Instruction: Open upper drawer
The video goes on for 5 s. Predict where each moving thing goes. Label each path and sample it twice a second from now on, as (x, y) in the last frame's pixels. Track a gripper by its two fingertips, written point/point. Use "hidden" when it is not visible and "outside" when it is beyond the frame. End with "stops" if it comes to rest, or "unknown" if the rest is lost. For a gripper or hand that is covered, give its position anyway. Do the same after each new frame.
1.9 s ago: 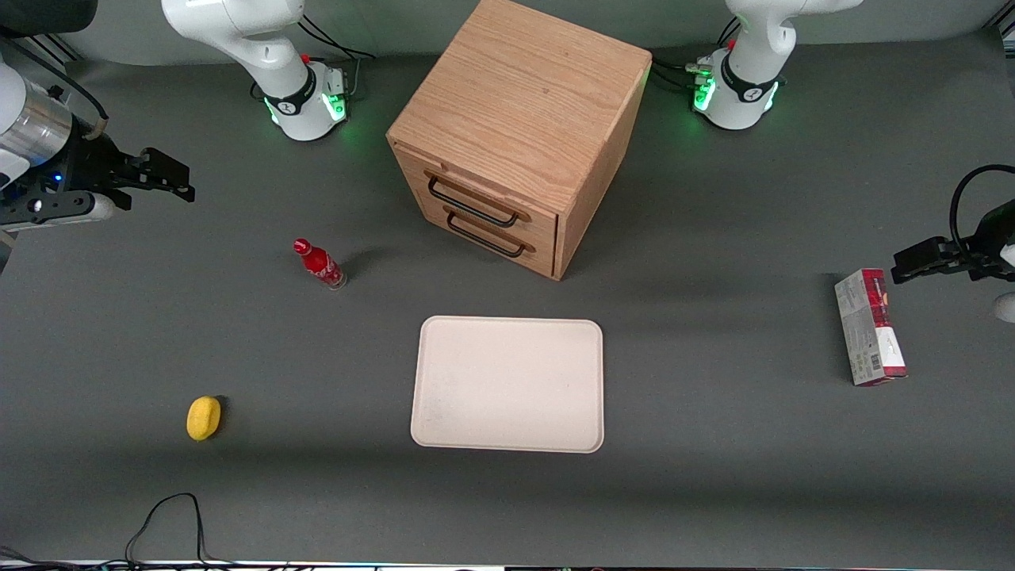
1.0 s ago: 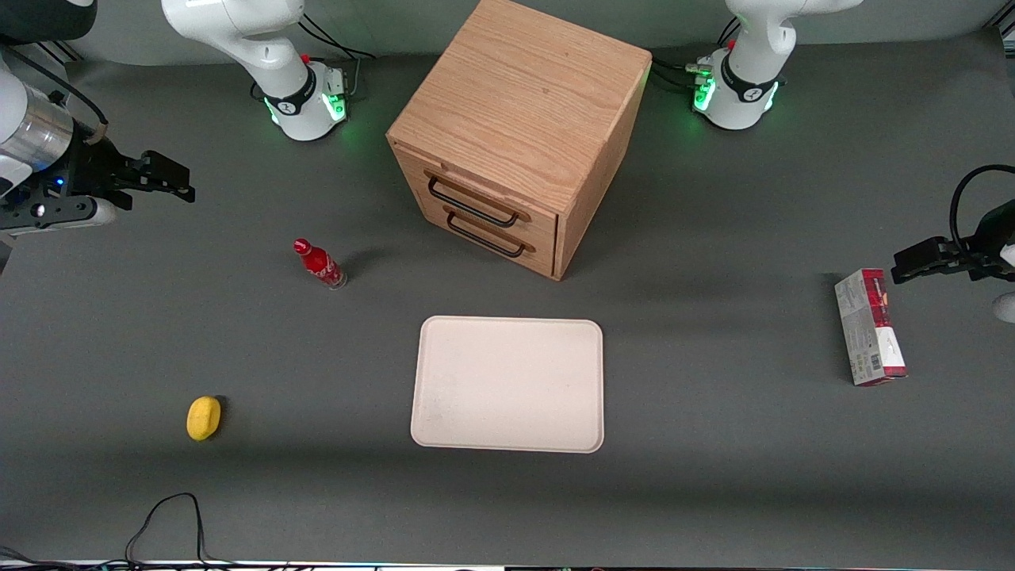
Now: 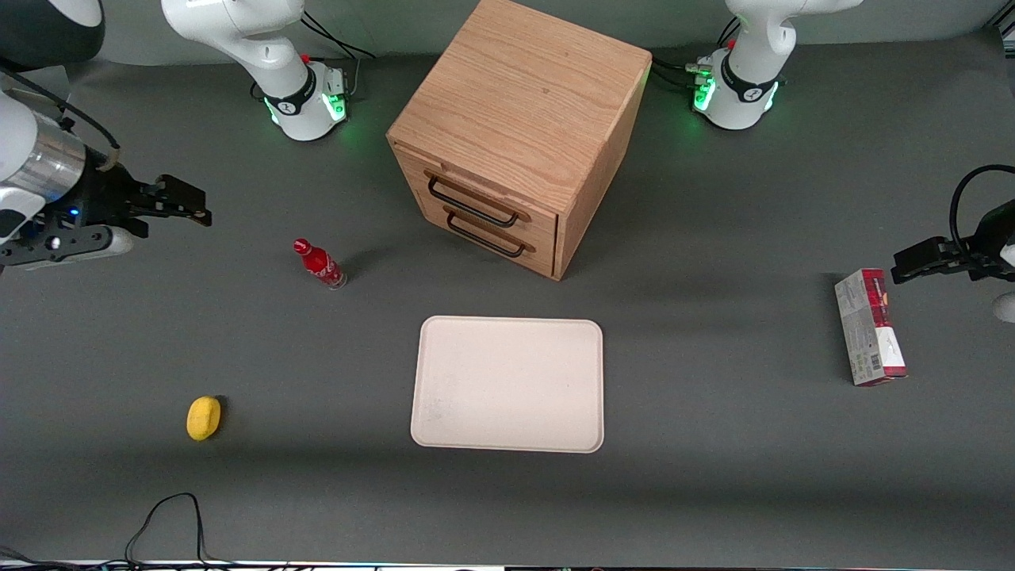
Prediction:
wooden upper drawer with black handle: (506, 149) (506, 149) (504, 153) (502, 157) (501, 159) (501, 159) (501, 159) (501, 159) (500, 161) (489, 178) (480, 192)
gripper: (149, 231)/(207, 220) (176, 253)/(236, 230) (222, 248)/(273, 205) (317, 253)/(355, 204) (383, 276)/(415, 229) (423, 267)/(452, 221) (438, 256)/(467, 212) (435, 260)/(464, 219) (437, 264)/(466, 222) (418, 286)/(450, 247) (402, 299)/(436, 260)

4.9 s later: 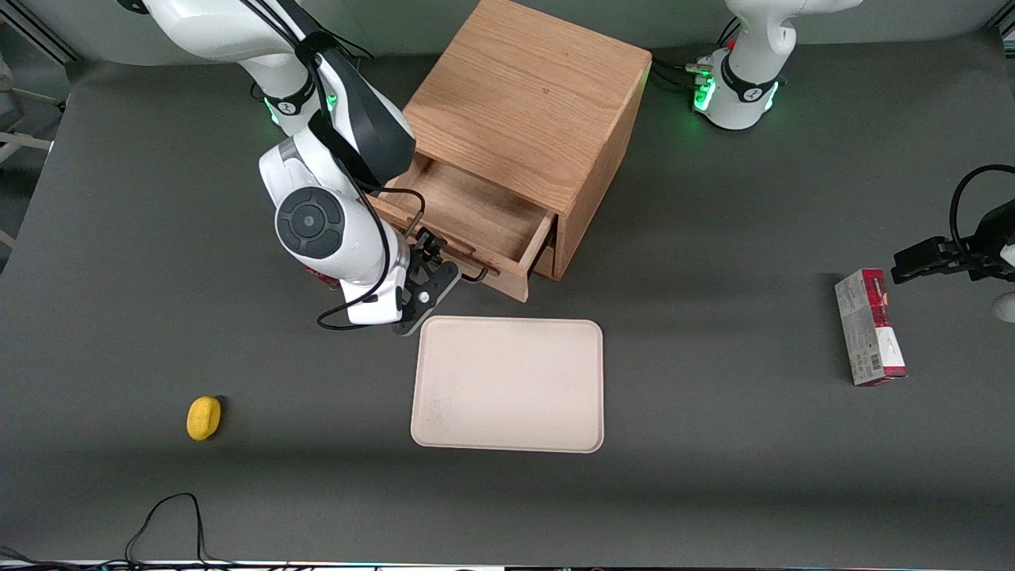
wooden upper drawer with black handle: (481, 192) (479, 195) (477, 197) (477, 197) (477, 197) (477, 197) (476, 199) (473, 204) (468, 211) (464, 220) (458, 229)
gripper: (402, 299)/(436, 260) (391, 311)/(427, 273) (387, 320)/(423, 282) (397, 316)/(433, 276) (400, 303)/(434, 264) (399, 304)/(432, 265) (397, 310)/(431, 272) (395, 315)/(429, 277) (387, 325)/(421, 286) (383, 333)/(417, 294) (379, 347)/(413, 307)

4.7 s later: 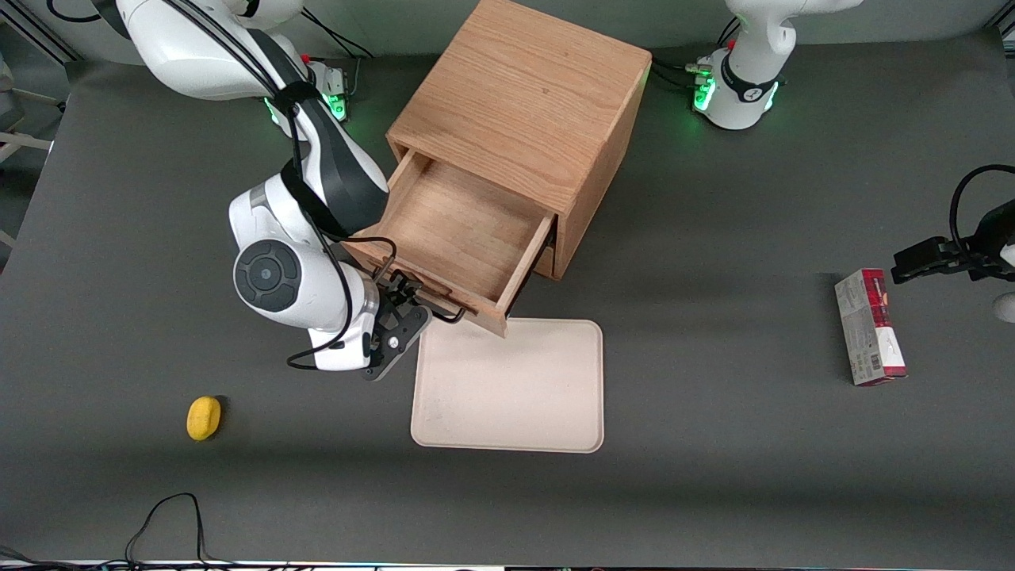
wooden upper drawer with black handle: (462, 224) (456, 233) (450, 241) (445, 248) (441, 255) stops
gripper: (379, 339)/(414, 300) (377, 352)/(412, 312) (368, 364)/(404, 325) (364, 371)/(400, 332) (352, 381)/(390, 343) (349, 386)/(388, 347) (330, 375)/(370, 335) (265, 320)/(309, 280) (180, 259)/(232, 232) (144, 236)/(201, 220) (123, 233)/(181, 224)

